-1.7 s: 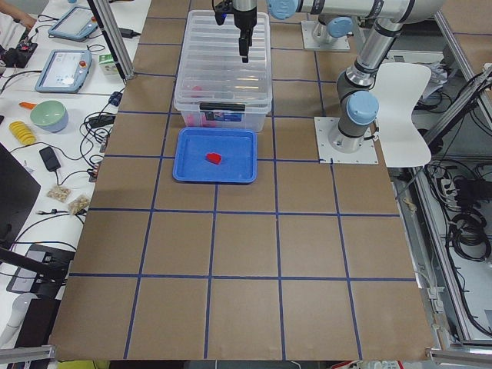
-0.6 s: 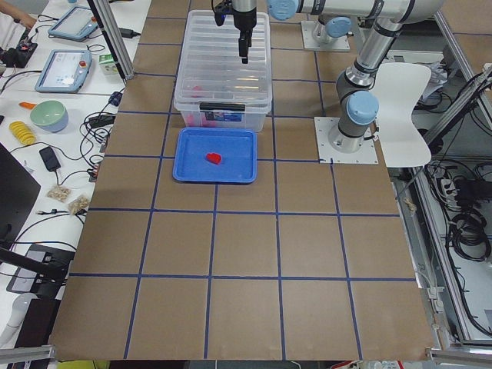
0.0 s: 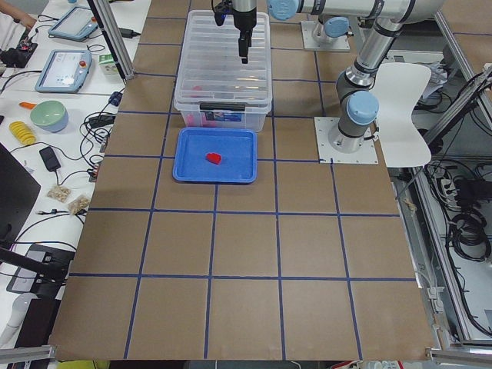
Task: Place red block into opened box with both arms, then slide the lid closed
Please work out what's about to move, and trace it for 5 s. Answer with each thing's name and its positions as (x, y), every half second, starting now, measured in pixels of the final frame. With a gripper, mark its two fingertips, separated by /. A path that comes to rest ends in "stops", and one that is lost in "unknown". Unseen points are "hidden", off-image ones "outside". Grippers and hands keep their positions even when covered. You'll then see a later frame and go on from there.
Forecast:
red block: (214, 158) (214, 158) (214, 158) (214, 158) (214, 158) (214, 158) (214, 158) (214, 158) (214, 158) (210, 156) (205, 151)
translucent ribbed box lid: (226, 57) (226, 54) (227, 51) (227, 46) (228, 39) (228, 31) (228, 27) stops
robot's left gripper: (245, 64)/(249, 49) (245, 65)/(248, 49) (242, 72)/(244, 56) (237, 96)/(238, 79) (225, 124)/(230, 106) (215, 147)/(223, 130) (212, 159)/(219, 142) (210, 166)/(218, 149) (211, 169)/(218, 152) (212, 169)/(218, 153) (211, 164)/(214, 158)
robot's right gripper: (228, 9)/outside (227, 19)/(227, 9) (225, 17)/(225, 8) (224, 9)/(225, 0) (226, 2)/outside outside outside outside outside outside outside

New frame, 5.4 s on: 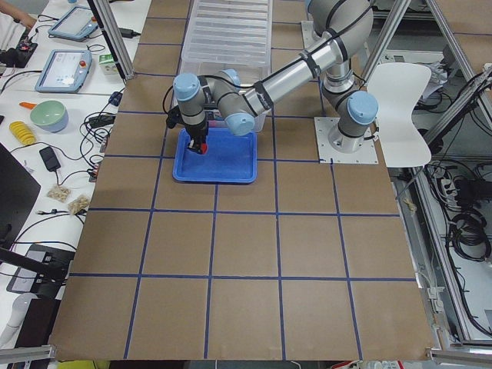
red block: (200, 148) (199, 112) (201, 89) (210, 92) (218, 95) hidden hidden hidden hidden hidden hidden
robot's left gripper: (201, 153)/(204, 147) (196, 120)/(199, 113) (205, 87)/(206, 81) (219, 87)/(220, 81) (224, 98)/(225, 92) (226, 105)/(227, 99) (227, 110)/(227, 104) (227, 113)/(228, 107) (225, 115)/(226, 101) (217, 103)/(218, 89) (215, 84)/(217, 69)

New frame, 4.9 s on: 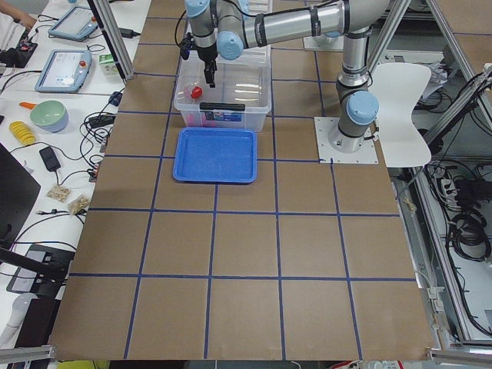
translucent ribbed box lid: (228, 25) (228, 25) (228, 25) (228, 25) (228, 25) (228, 25) (228, 31) (227, 40) (226, 48) (226, 52) (226, 54)
robot's left gripper: (214, 88)/(215, 73) (224, 73)/(226, 58) (237, 70)/(238, 56) (242, 72)/(243, 57) stops
robot's right gripper: outside outside outside outside outside outside outside (233, 4)/outside (230, 9)/outside (228, 15)/(228, 5) (226, 12)/(225, 2)

